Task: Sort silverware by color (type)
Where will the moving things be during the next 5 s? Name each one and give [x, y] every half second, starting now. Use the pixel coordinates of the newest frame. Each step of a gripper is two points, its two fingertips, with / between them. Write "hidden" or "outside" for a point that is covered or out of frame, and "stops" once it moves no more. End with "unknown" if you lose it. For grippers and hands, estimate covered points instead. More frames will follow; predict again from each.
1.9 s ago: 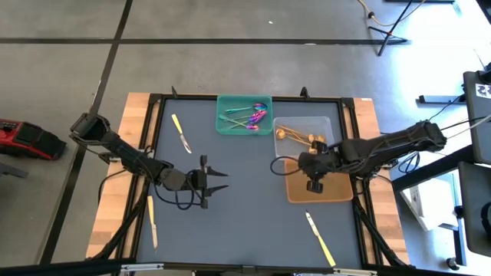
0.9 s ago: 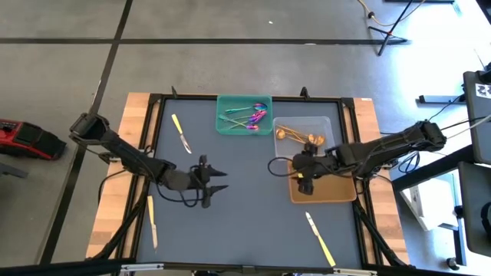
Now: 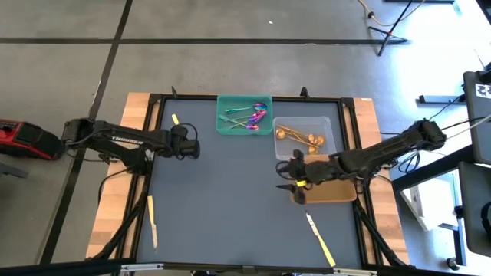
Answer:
yellow-handled knife: [320, 238] [320, 238] [320, 238] [320, 238] [320, 238] [327, 234] hidden hidden [319, 180] stops
robot's left gripper: [179, 143]/[187, 146] [182, 139]/[190, 142] [197, 143]/[205, 148] [212, 152]/[218, 158] [213, 153]/[219, 160] [214, 156]/[220, 162] [215, 156]/[221, 163] [215, 160]/[220, 168] [215, 161]/[221, 169] [213, 160]/[219, 167] [180, 133]/[188, 136]
robot's right gripper: [276, 186]/[277, 173] [310, 205]/[311, 193] [319, 227]/[324, 217] [315, 236]/[322, 228] [319, 241]/[326, 232] [322, 231]/[322, 231] [314, 231]/[314, 230] [307, 200]/[307, 199] [312, 176]/[313, 175] [315, 176]/[318, 169] [280, 160]/[285, 149]

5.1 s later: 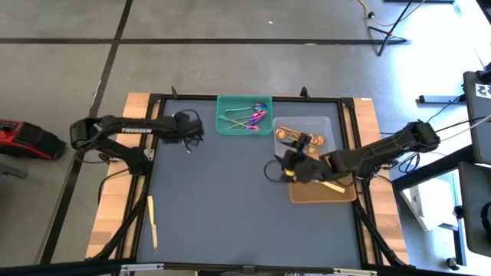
yellow-handled knife: [181, 133] [181, 133] [182, 133] [182, 133] [182, 133] [182, 133] [182, 133] [186, 137] [203, 158] [226, 184] [235, 196]
robot's left gripper: [178, 131]/[186, 133] [176, 128]/[184, 131] [180, 133]/[185, 135] [183, 134]/[184, 135] [181, 132]/[185, 134] [182, 131]/[186, 133] [185, 131]/[187, 132] [186, 134]/[188, 136] [206, 154]/[207, 156] [231, 183]/[232, 186] [239, 193]/[239, 198]
robot's right gripper: [276, 155]/[281, 144] [271, 149]/[276, 139] [267, 153]/[271, 141] [266, 155]/[269, 143] [264, 159]/[267, 147] [265, 160]/[267, 148] [264, 159]/[267, 147] [264, 166]/[265, 153] [263, 167]/[265, 154] [264, 190]/[263, 175] [267, 204]/[265, 191]

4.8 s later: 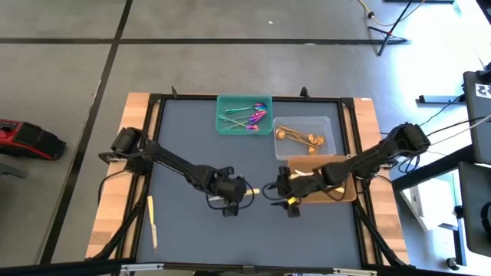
yellow-handled knife: [234, 195] [236, 199] [237, 199] [238, 199] [239, 197] [246, 193] [272, 181] [305, 176] [313, 175] [321, 175] [322, 175]
robot's left gripper: [238, 193]/[239, 196] [230, 197]/[230, 203] [219, 211]/[219, 217] [220, 210]/[220, 216] [221, 210]/[221, 216] [222, 209]/[222, 215] [223, 211]/[223, 217] [224, 209]/[224, 216] [227, 205]/[227, 211] [225, 213]/[225, 220] [205, 217]/[207, 224]
robot's right gripper: [271, 203]/[269, 189] [257, 204]/[256, 191] [242, 203]/[242, 192] [243, 201]/[243, 190] [244, 198]/[244, 195] [250, 195]/[250, 192] [281, 182]/[281, 180] [313, 180]/[313, 178] [324, 181]/[325, 179] [311, 183]/[315, 172] [275, 193]/[275, 176]

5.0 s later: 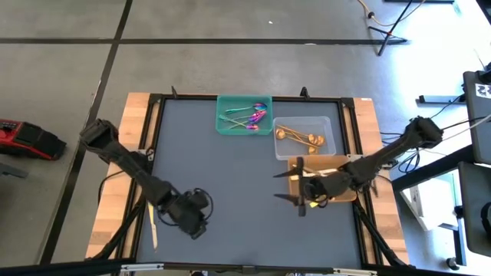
yellow-handled knife: [153, 223] [153, 223] [153, 223] hidden hidden [162, 228] [174, 226] [216, 214] [250, 185] [270, 180] [289, 175]
robot's left gripper: [205, 217]/[207, 224] [176, 230]/[181, 234] [150, 214]/[157, 216] [150, 213]/[157, 215] [166, 216]/[171, 218] [168, 215]/[170, 217] [184, 220]/[186, 222] [226, 206]/[226, 209] [265, 178]/[266, 182] [301, 171]/[301, 174] [316, 165]/[316, 168]
robot's right gripper: [275, 193]/[275, 176] [264, 205]/[263, 189] [267, 212]/[265, 195] [268, 211]/[266, 195] [268, 211]/[266, 195] [268, 211]/[266, 195] [271, 215]/[269, 199] [288, 234]/[284, 217] [303, 246]/[299, 228] [302, 246]/[300, 228] [303, 250]/[300, 232]

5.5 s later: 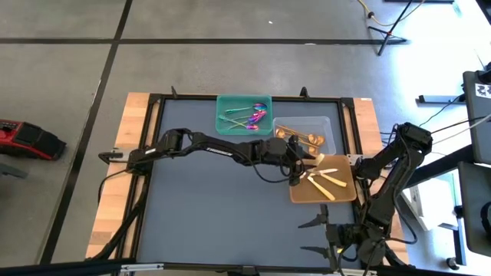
robot's left gripper: [315, 160]/[315, 167] [313, 165]/[313, 173] [301, 187]/[300, 196] [251, 191]/[249, 199] [216, 167]/[215, 175] [203, 165]/[203, 167] [202, 168]/[202, 168] [194, 165]/[194, 165] stops
robot's right gripper: [301, 247]/[299, 228] [302, 247]/[299, 229] [302, 249]/[300, 231] [289, 232]/[288, 215] [269, 190]/[270, 180] [278, 167]/[278, 166] [301, 162]/[301, 160] [310, 168]/[310, 166] [311, 176]/[310, 174] stops

